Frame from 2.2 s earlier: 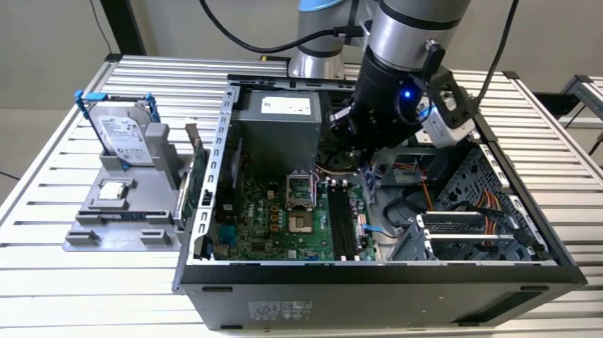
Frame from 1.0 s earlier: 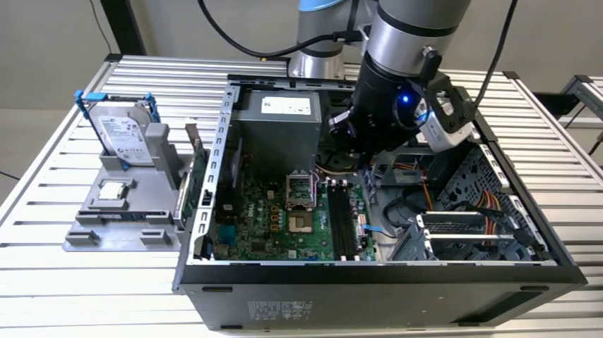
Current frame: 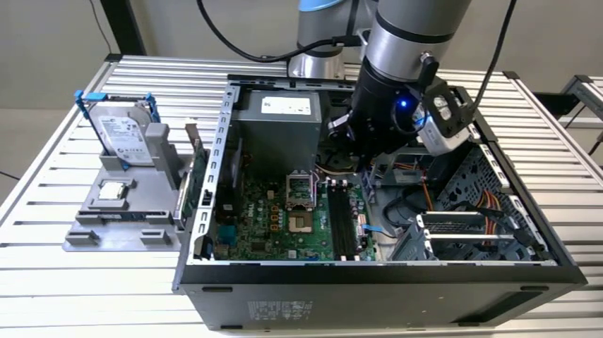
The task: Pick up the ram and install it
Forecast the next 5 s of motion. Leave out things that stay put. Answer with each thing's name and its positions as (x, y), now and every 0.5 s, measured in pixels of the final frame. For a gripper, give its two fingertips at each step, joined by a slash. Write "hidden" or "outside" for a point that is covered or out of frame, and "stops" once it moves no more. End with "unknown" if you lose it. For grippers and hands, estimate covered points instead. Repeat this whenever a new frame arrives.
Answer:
RAM stick: (360, 174) (360, 174) (360, 175) (360, 177) (360, 178) (360, 180) (360, 182) (360, 185) (360, 189) (359, 192) (359, 195)
gripper: (359, 167)/(359, 167) (359, 168)/(359, 168) (359, 169)/(359, 169) (359, 170)/(359, 170) (359, 172)/(359, 172) (359, 174)/(359, 174) (359, 176)/(359, 176) (359, 179)/(359, 179) (358, 183)/(358, 183) (357, 187)/(357, 187) (357, 189)/(357, 189)

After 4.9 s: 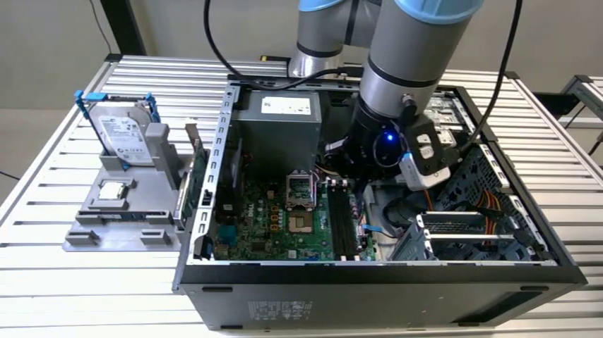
RAM stick: (359, 194) (358, 198) (358, 201) (357, 204) (357, 206) (357, 208) (358, 209) (358, 211) stops
gripper: (357, 189)/(357, 189) (357, 192)/(357, 192) (357, 196)/(357, 196) (356, 198)/(356, 198) (357, 201)/(357, 201) (357, 204)/(357, 204) (357, 207)/(357, 207) (357, 207)/(357, 207) stops

